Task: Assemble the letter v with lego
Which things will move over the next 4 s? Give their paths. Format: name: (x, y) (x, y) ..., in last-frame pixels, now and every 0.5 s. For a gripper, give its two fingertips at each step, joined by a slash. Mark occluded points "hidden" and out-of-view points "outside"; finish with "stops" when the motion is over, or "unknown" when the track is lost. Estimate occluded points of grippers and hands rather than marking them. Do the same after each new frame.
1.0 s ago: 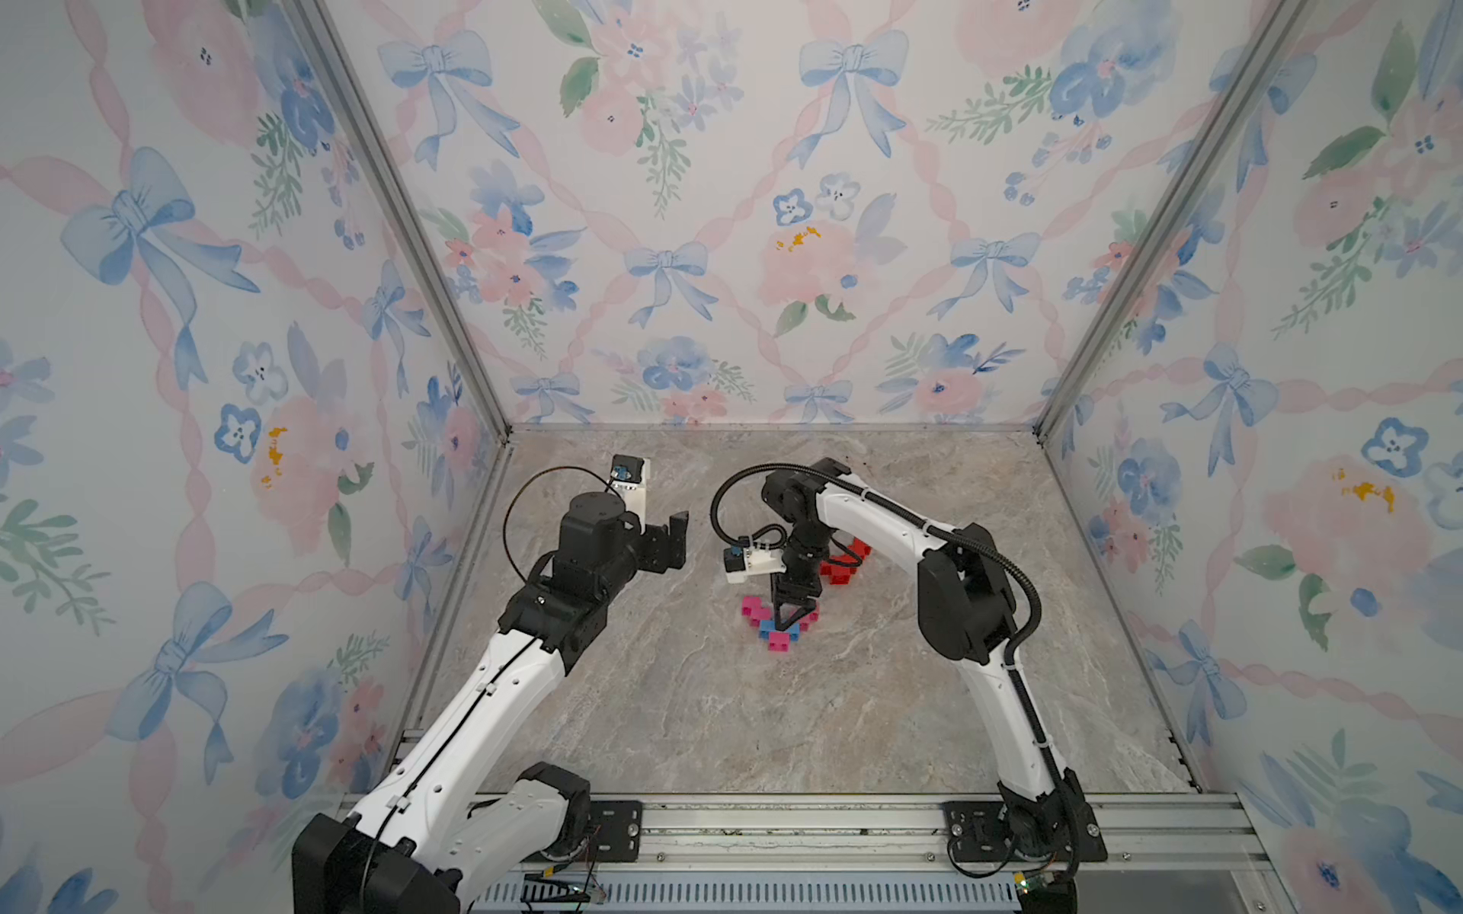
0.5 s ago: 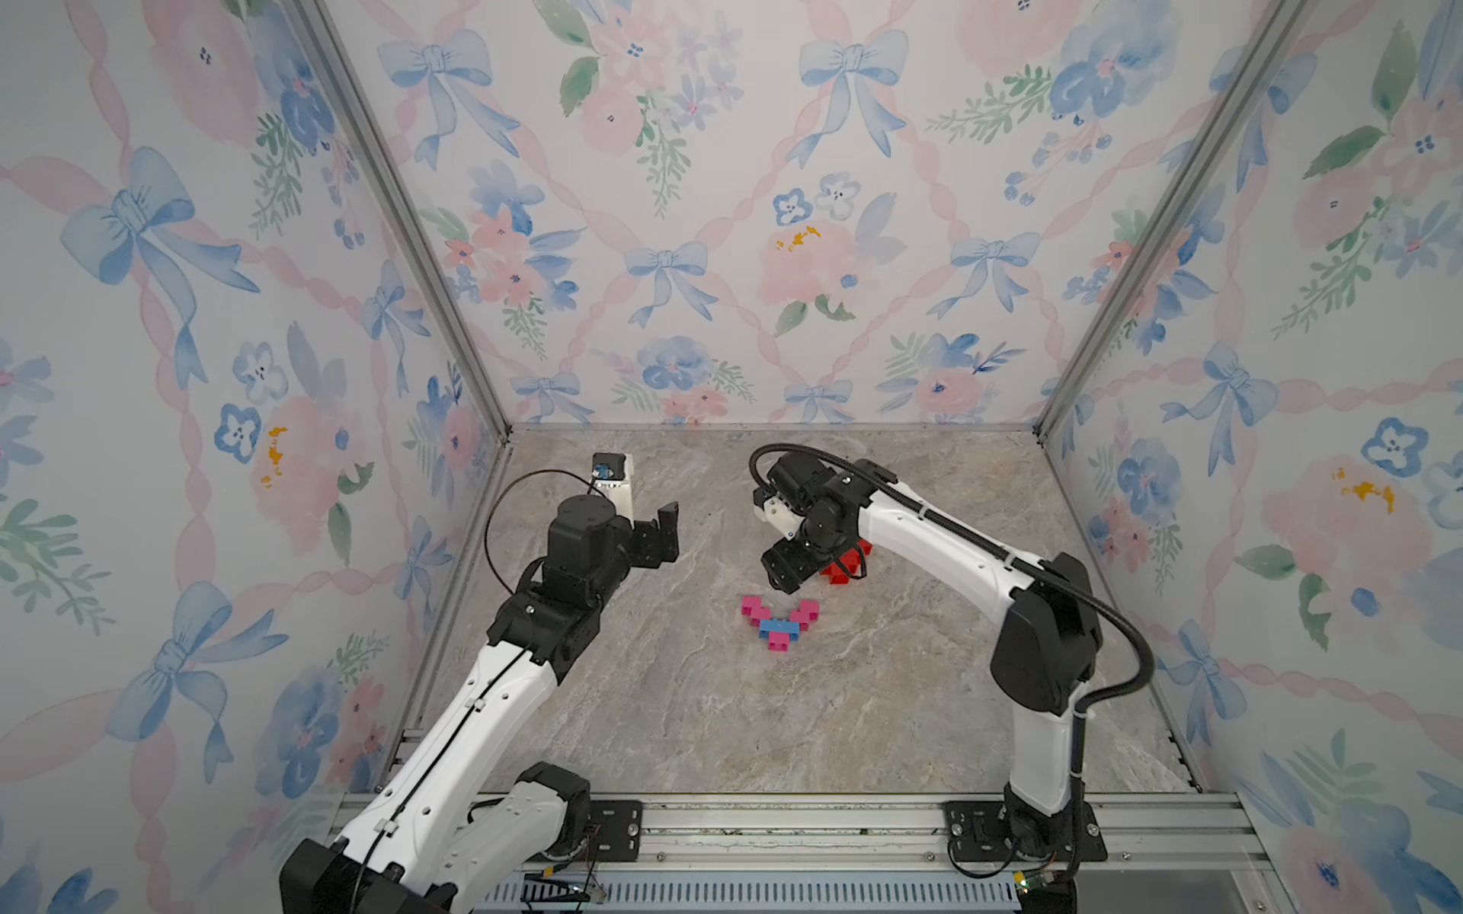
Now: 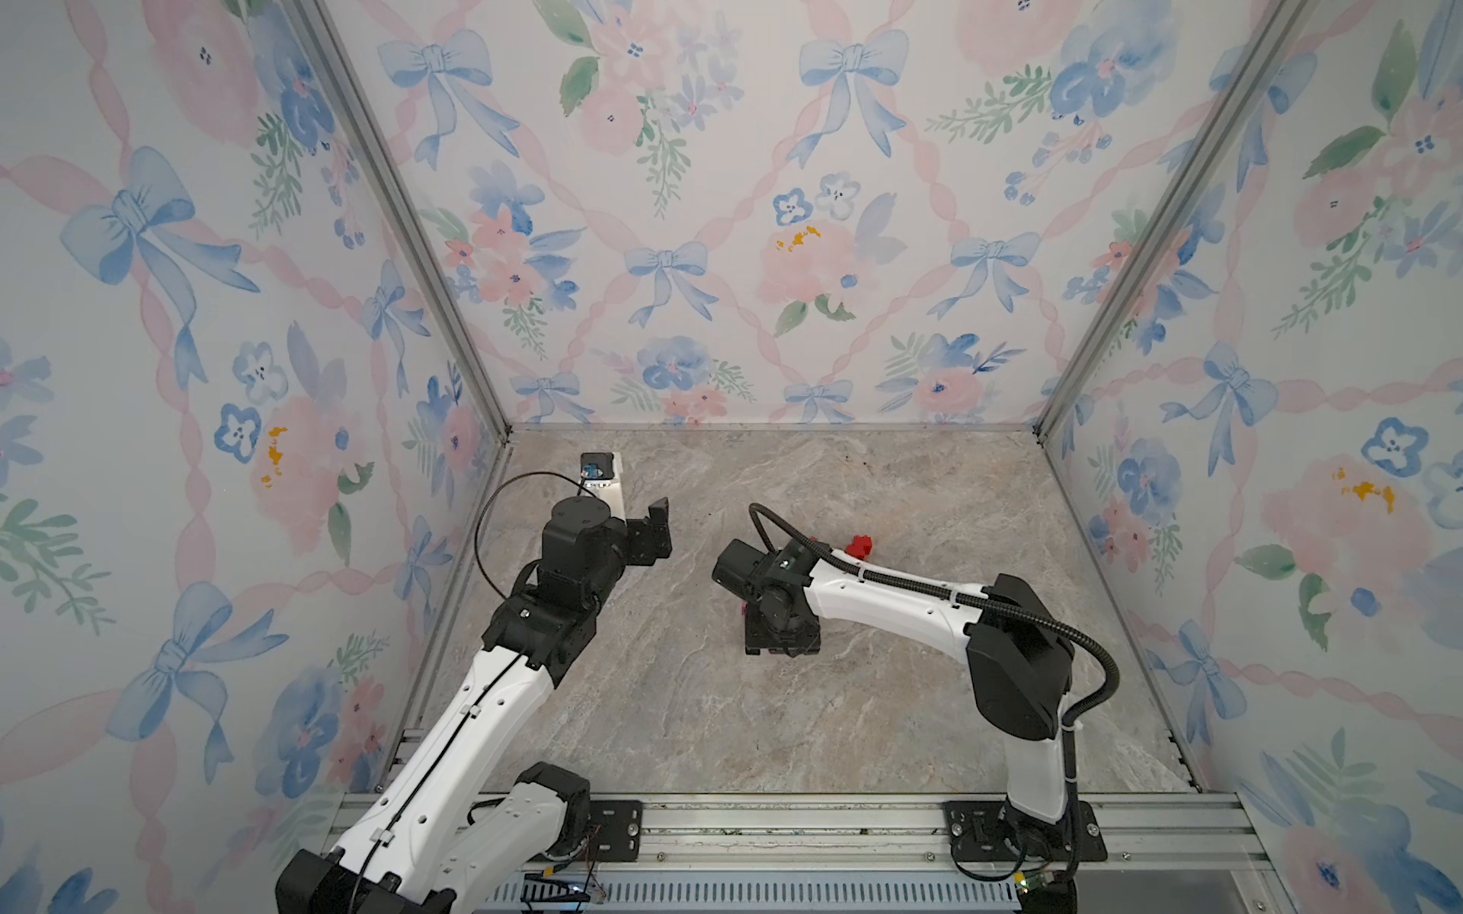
pink and blue lego V: hidden hidden (773, 610) (764, 579) (764, 560) stops
robot's left gripper: (608, 501)/(666, 502) (608, 503)/(666, 504) (608, 502)/(666, 505) (610, 503)/(667, 505) (609, 503)/(667, 505) (596, 503)/(659, 503) (549, 548)/(608, 537) (553, 563)/(611, 555) (571, 556)/(629, 552)
robot's right gripper: (760, 645)/(796, 645) (767, 647)/(794, 649) (770, 642)/(788, 643) (753, 600)/(771, 600) (754, 582)/(771, 582) (761, 570)/(814, 567) (939, 540)/(995, 548) (934, 554)/(988, 555) (944, 549)/(1000, 553)

